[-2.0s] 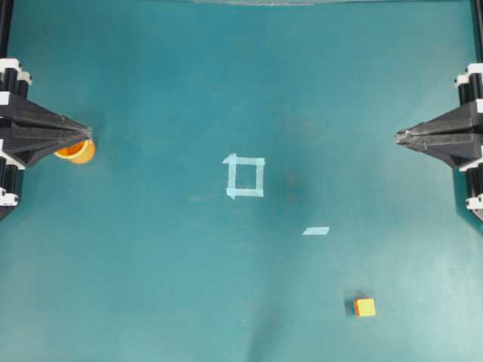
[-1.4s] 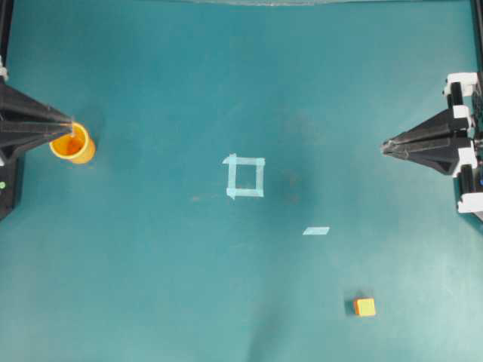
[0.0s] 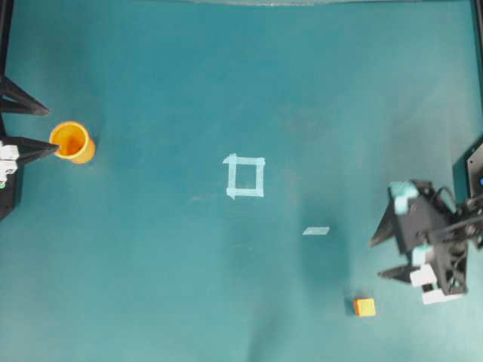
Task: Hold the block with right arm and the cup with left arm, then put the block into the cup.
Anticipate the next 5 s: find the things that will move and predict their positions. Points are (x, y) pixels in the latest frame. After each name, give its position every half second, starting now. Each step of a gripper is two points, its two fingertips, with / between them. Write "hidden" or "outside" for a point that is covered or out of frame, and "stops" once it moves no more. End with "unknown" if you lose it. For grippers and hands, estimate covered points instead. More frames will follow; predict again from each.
orange cup: (72, 143) (72, 143) (75, 142) (85, 141) (87, 142) (88, 143) (92, 142) (96, 142) (102, 143) (116, 145) (141, 148)
robot's left gripper: (52, 107)/(64, 150) (54, 120)/(72, 156) (57, 133)/(78, 167) (67, 133)/(88, 166) (67, 137)/(87, 172) (66, 143)/(83, 179) (74, 138)/(92, 175) (79, 134)/(96, 173) (96, 128)/(113, 165) (109, 132)/(124, 166) (130, 128)/(142, 161)
robot's right gripper: (382, 285)/(368, 237) (377, 301)/(361, 253) (377, 315)/(359, 267) (376, 330)/(358, 284) (371, 333)/(356, 289) (369, 329)/(358, 293) (367, 331)/(355, 295) (367, 331)/(355, 295) (367, 331)/(355, 295) (367, 331)/(355, 295) (354, 325)/(342, 289)

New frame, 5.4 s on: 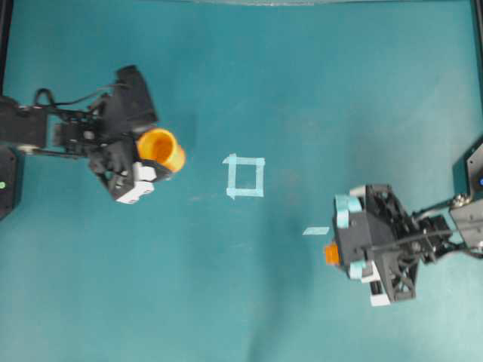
orange cup: (161, 151) (212, 163) (245, 179) (260, 185) stops
small orange-yellow block: (336, 253) (313, 206) (282, 183) (269, 173) hidden hidden hidden hidden hidden hidden hidden
robot's left gripper: (164, 139)/(175, 175) (223, 146)/(228, 187) (253, 161)/(255, 204) (267, 168)/(267, 212) stops
robot's right gripper: (339, 277)/(330, 240) (313, 225)/(308, 185) (283, 207)/(278, 165) (270, 197)/(263, 154) (266, 201)/(259, 159) (266, 204)/(259, 156) stops

